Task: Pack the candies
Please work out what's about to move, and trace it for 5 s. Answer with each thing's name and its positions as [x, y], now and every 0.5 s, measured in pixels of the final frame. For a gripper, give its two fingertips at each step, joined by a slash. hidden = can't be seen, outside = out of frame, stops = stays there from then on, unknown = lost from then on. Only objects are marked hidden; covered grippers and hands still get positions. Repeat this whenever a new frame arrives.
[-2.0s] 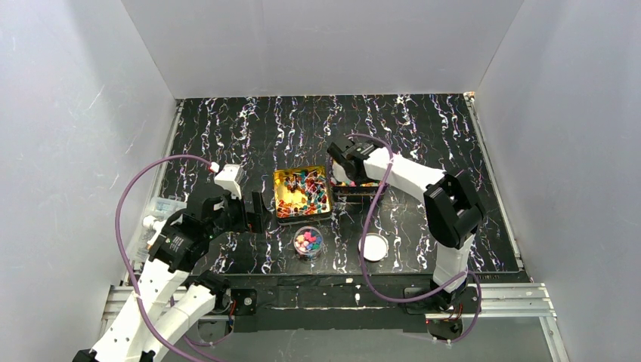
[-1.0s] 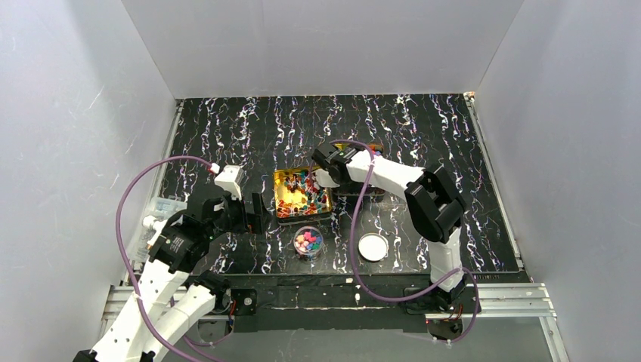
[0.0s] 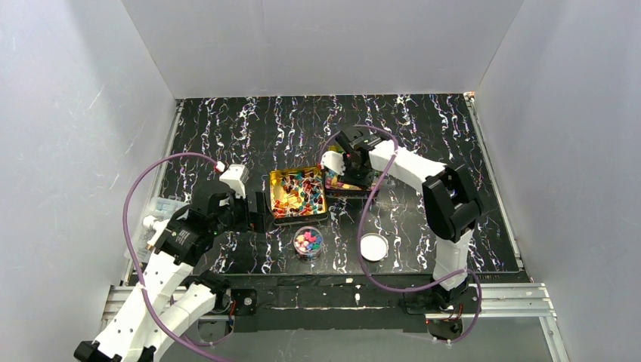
clear plastic scoop: [351, 180] [356, 181] [365, 179] [364, 181] [342, 195] [328, 216] [321, 226] [321, 226] [325, 228] [333, 232] [342, 241]
robot's left gripper: [247, 213]/[274, 217] [248, 212]/[275, 216] [248, 212]/[276, 216] [248, 212]/[275, 216] [250, 210]/[277, 215] [262, 209]/[286, 214] [268, 213]/[291, 217] [270, 212]/[292, 217] [270, 209]/[292, 214] [258, 206]/[283, 212] [254, 218]/[279, 224]
robot's right gripper: [364, 188]/[365, 180] [367, 187]/[370, 180] [370, 184]/[373, 176] [371, 184]/[375, 177] [350, 208]/[354, 199] [335, 233]/[338, 223] [330, 235]/[332, 225] [330, 233]/[332, 222] [332, 234]/[335, 224] [344, 245]/[348, 235] [351, 253]/[356, 244]

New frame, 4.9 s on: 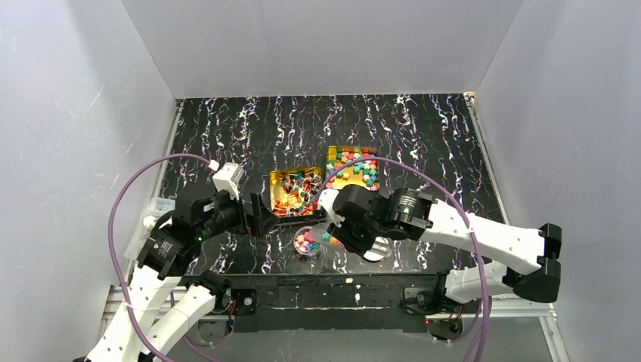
clear plastic scoop: [343, 241] [339, 242] [348, 227] [369, 201] [390, 175] [415, 171] [419, 173] stops
robot's right gripper: [348, 249]/[353, 240] [347, 252]/[352, 244] [342, 252]/[348, 244] [346, 247]/[352, 238] [366, 216]/[374, 210] [401, 184]/[411, 181] [419, 179]/[428, 179] [417, 174]/[426, 175] [416, 179]/[424, 181] [411, 178]/[430, 181] [410, 167]/[438, 171]

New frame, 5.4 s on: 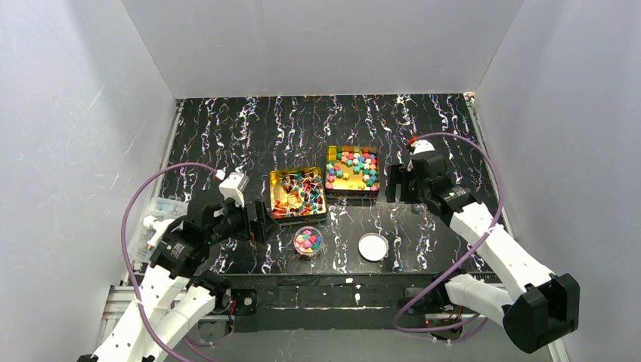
round silver lid: [374, 247] [374, 247] [374, 247] [373, 246] [372, 245] [370, 242] [358, 240] [335, 243] [323, 264] [303, 270] [297, 272]
robot's left gripper: [254, 220]/[280, 226] [254, 220]/[279, 226] [254, 220]/[279, 226] [254, 220]/[279, 226] [255, 220]/[279, 226] [260, 223]/[284, 229] [273, 219]/[291, 233] [287, 226]/[294, 260] [292, 243]/[284, 282] [294, 258]/[285, 283] [293, 265]/[287, 281]
robot's right gripper: [387, 191]/[413, 190] [387, 224]/[401, 224] [383, 237]/[395, 237] [383, 242]/[392, 241] [384, 242]/[387, 242] [385, 239]/[385, 239] [368, 225]/[368, 225] [340, 239]/[340, 239] [319, 261]/[319, 261] [300, 263]/[300, 263] [294, 265]/[294, 265]

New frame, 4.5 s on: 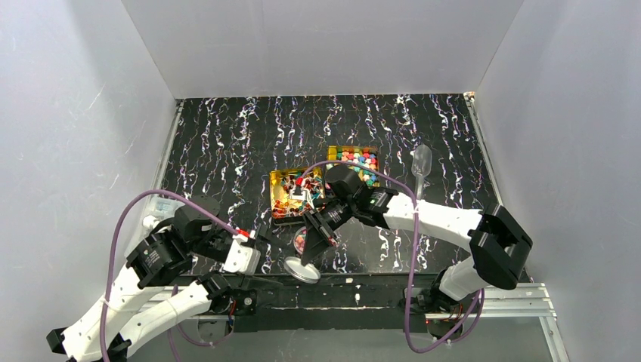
round silver lid: [301, 270] [297, 272] [297, 272] [296, 271] [301, 261] [303, 236] [304, 222] stops
robot's left gripper: [294, 255]/[285, 283] [293, 264]/[286, 282] [291, 270]/[290, 273] [290, 272]/[289, 274] [297, 262]/[297, 264] [304, 237]/[305, 239] [300, 221]/[302, 222] stops
robot's right gripper: [302, 263]/[302, 263] [295, 264]/[295, 264] [293, 267]/[293, 267] [296, 251]/[298, 246] [321, 221]/[331, 199] [333, 225]/[345, 200] [327, 238]/[338, 209] [323, 253]/[337, 225] [317, 237]/[331, 224] [319, 229]/[327, 225] [320, 226]/[323, 225]

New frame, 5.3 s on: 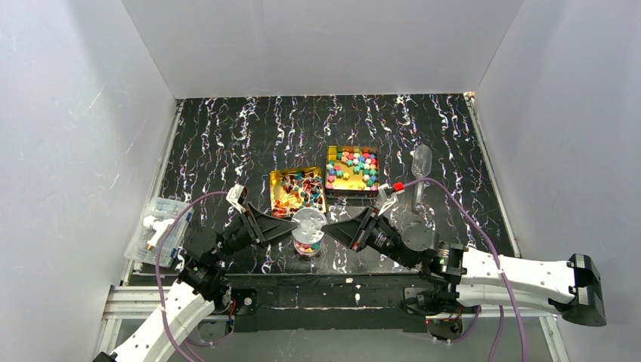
round silver lid: [309, 226] [319, 220] [324, 215] [317, 227] [308, 233] [307, 235] stops
robot's left gripper: [300, 225]/[298, 223] [303, 231]/[303, 228] [289, 234]/[298, 232] [269, 229]/[292, 228] [275, 229]/[294, 229] [288, 231]/[298, 231] [294, 235]/[300, 235] [296, 237]/[300, 237] stops
robot's right gripper: [324, 226]/[325, 225] [332, 223]/[335, 223] [338, 210]/[340, 211] [328, 225]/[329, 226] [321, 230]/[323, 231] [319, 231]/[320, 232] [318, 231]/[320, 232] [319, 232]/[321, 233] [320, 234]/[322, 235] [324, 234]/[330, 236] [324, 230]/[332, 232]

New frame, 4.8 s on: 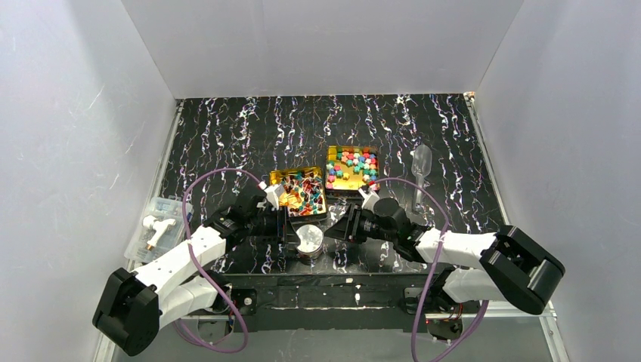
robot's left gripper: [297, 241]/[302, 241] [298, 238]/[303, 238] [297, 239]/[303, 239] [296, 239]/[302, 239] [297, 240]/[302, 240] [296, 242]/[302, 242] [296, 245]/[303, 244] [300, 244]/[305, 243] [302, 243]/[305, 243] [292, 250]/[304, 249] [293, 254]/[313, 262]
robot's right gripper: [325, 232]/[332, 234] [321, 229]/[329, 230] [322, 231]/[330, 233] [321, 231]/[328, 232] [322, 231]/[331, 231] [320, 232]/[329, 233] [319, 235]/[328, 235] [321, 237]/[330, 237] [322, 238]/[331, 238] [326, 238]/[337, 237] [332, 231]/[347, 227]

